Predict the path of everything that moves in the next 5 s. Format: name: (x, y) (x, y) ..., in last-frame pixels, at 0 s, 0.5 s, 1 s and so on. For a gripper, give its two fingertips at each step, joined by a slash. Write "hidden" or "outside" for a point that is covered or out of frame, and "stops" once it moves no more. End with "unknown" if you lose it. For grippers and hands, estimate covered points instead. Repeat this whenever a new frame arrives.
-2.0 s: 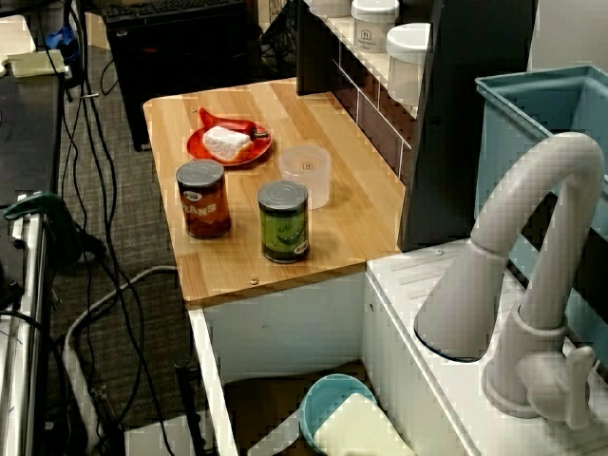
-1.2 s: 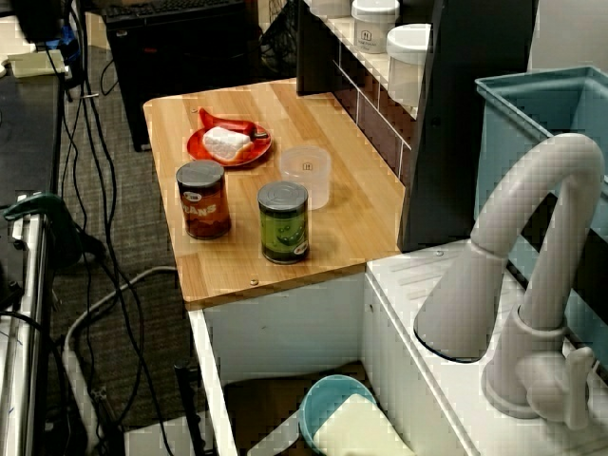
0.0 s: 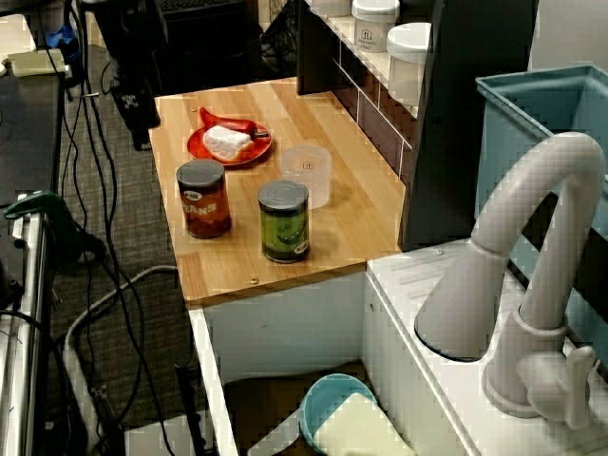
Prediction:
black robot gripper: (146, 129)/(142, 124) (166, 170)/(161, 165) (163, 186)/(159, 181) (170, 216)/(166, 209) (187, 240)/(182, 234) (196, 218)/(191, 212) (203, 202)/(199, 197) (211, 212)/(206, 206) (213, 217)/(207, 211) (216, 210)/(210, 205) (219, 195)/(213, 189)

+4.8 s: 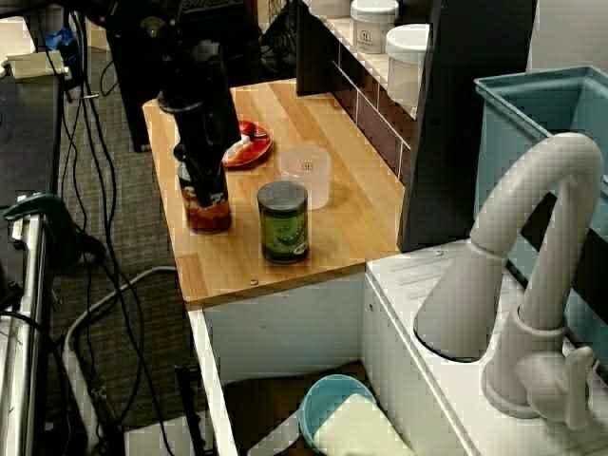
orange beans can: (204, 195) (208, 183) (211, 175) (211, 175) (211, 175) (211, 175) (211, 175) (211, 175) (211, 175) (207, 173) (206, 167)
black robot gripper: (216, 203)/(210, 198) (224, 181)/(218, 176) (228, 169)/(223, 164) (223, 168)/(218, 162) (204, 148)/(199, 143) (206, 156)/(201, 151) (211, 161)/(206, 155) (219, 168)/(213, 162) (220, 175)/(214, 169) (219, 173)/(213, 167) (223, 164)/(218, 159)

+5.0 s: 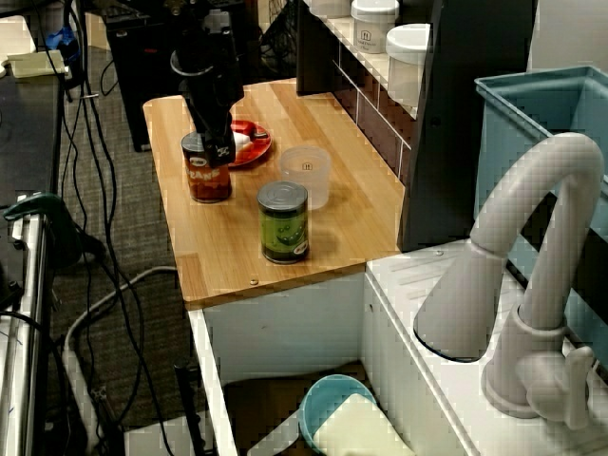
black robot gripper: (223, 164)/(218, 159) (236, 143)/(230, 139) (239, 134)/(233, 129) (222, 114)/(217, 110) (189, 105)/(184, 100) (165, 121)/(160, 116) (159, 138)/(154, 133) (161, 149)/(156, 144) (163, 150)/(158, 146) (162, 145)/(156, 142) (162, 145)/(157, 142)

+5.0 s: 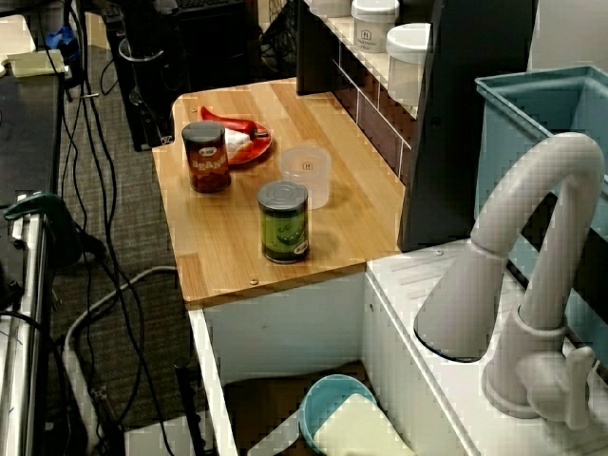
orange beans can: (206, 156) (206, 156) (207, 156) (226, 156) (245, 155) (257, 154) stops
black robot gripper: (162, 145)/(157, 142) (165, 148)/(158, 145) (170, 149)/(164, 147) (191, 147)/(184, 144) (210, 142)/(203, 141) (223, 139)/(216, 137) (217, 135)/(210, 133) (211, 141)/(205, 138) (214, 152)/(208, 149) (229, 155)/(223, 152) (250, 164)/(243, 161)

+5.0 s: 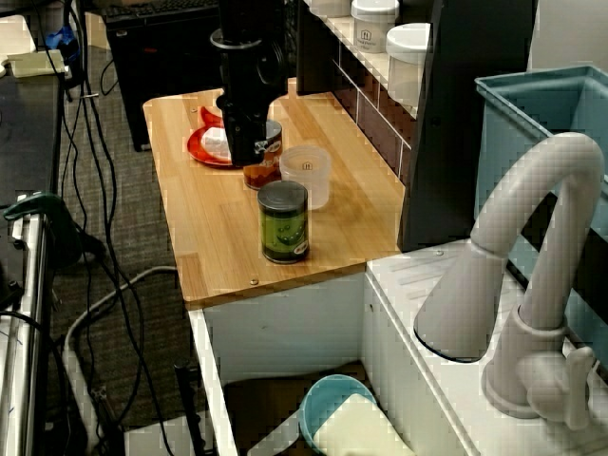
green peas can: (284, 221) (284, 221) (284, 221) (284, 221) (284, 221) (282, 220) (270, 208) (255, 194) (246, 187) (238, 179) (237, 178)
black robot gripper: (250, 164)/(243, 161) (273, 180)/(266, 177) (296, 196)/(289, 193) (319, 212)/(312, 209) (322, 230)/(313, 228) (313, 249)/(305, 247) (292, 227)/(284, 225) (272, 202)/(264, 200) (260, 187)/(253, 186) (251, 177)/(244, 175) (245, 169)/(237, 167)

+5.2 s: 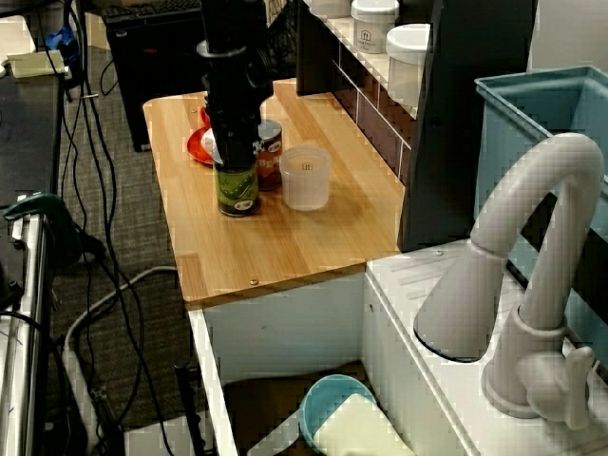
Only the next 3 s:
black robot gripper: (242, 166)/(235, 163) (219, 147)/(212, 145) (199, 139)/(191, 138) (201, 141)/(191, 138) (211, 145)/(193, 134) (213, 152)/(190, 131) (215, 156)/(191, 136)

